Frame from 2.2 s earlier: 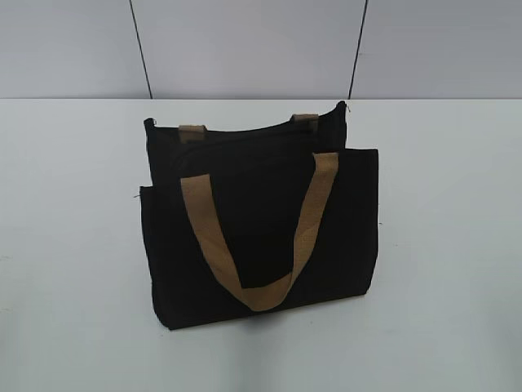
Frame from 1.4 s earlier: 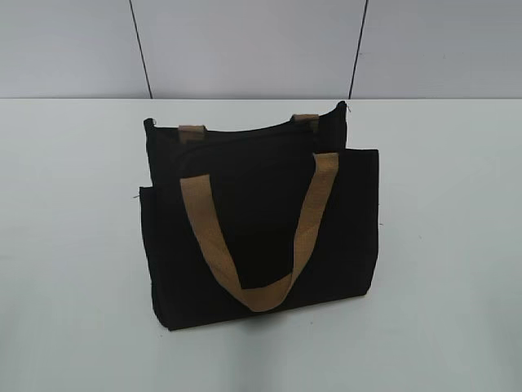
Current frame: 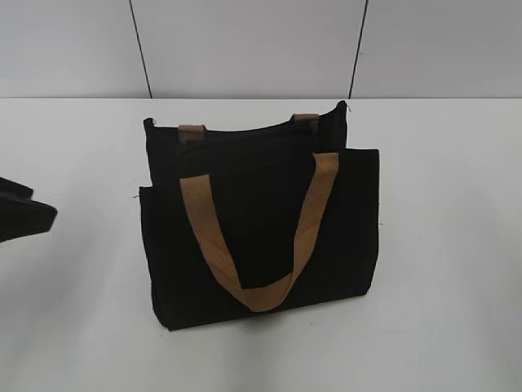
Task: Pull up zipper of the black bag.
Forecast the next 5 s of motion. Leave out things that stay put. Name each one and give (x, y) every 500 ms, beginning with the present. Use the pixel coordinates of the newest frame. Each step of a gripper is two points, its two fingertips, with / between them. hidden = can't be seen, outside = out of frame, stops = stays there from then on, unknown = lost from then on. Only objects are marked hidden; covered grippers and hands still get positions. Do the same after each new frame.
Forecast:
robot's left gripper: (37, 197)/(55, 217) (124, 222)/(130, 249) (152, 224)/(158, 250) (162, 221)/(168, 247) (169, 226)/(175, 250) (173, 236)/(174, 240) (141, 177)/(143, 182) (121, 154)/(122, 160) (118, 150)/(120, 155) stops
robot's right gripper: outside outside outside outside outside outside outside (305, 69)/(332, 57) (136, 172)/(172, 160) (82, 155)/(121, 149) (85, 164)/(125, 161)

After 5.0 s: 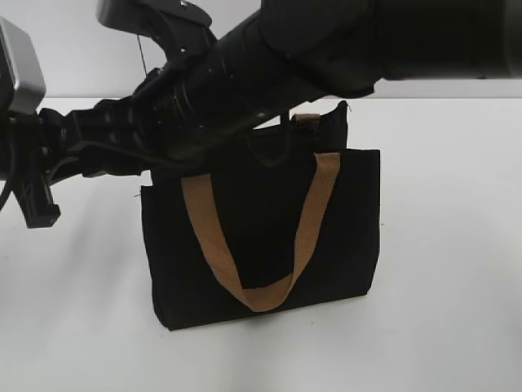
black tote bag with tan handles: (259, 220) (259, 221) (261, 221) (267, 219) (277, 214) (283, 210) (279, 207) (270, 205) (271, 207) (274, 212) (272, 213)
metal zipper pull with ring: hidden hidden hidden hidden hidden (224, 114) hidden hidden (327, 109) (331, 118) (335, 126)
robot's left gripper: (119, 152)/(120, 154) (120, 152)/(121, 154) (116, 151)/(117, 153) (106, 183)/(107, 185) (101, 177)/(101, 178) (102, 173)/(102, 174) (98, 171)/(98, 172) (80, 180)/(81, 180) (86, 183)/(86, 184) (65, 173)/(74, 185) (22, 119)/(50, 129)
robot's right gripper: (86, 166)/(126, 162) (98, 156)/(124, 154) (117, 175)/(117, 175) (172, 165)/(172, 165) (222, 161)/(222, 161) (221, 139)/(221, 139) (213, 129)/(213, 129) (264, 124)/(264, 124) (333, 129)/(333, 129) (329, 89)/(353, 101) (438, 76)/(471, 68)

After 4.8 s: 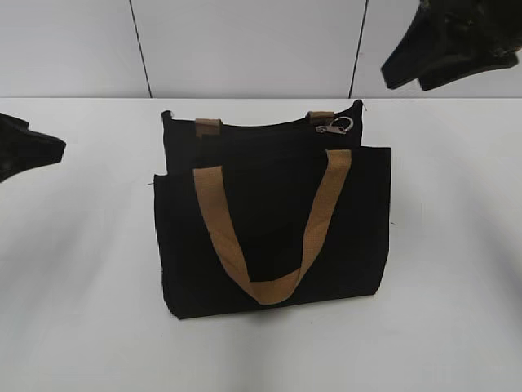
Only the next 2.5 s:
robot's left gripper: (38, 135)/(66, 156) outside outside outside stops
robot's right gripper: (377, 84)/(407, 86) outside outside outside outside outside

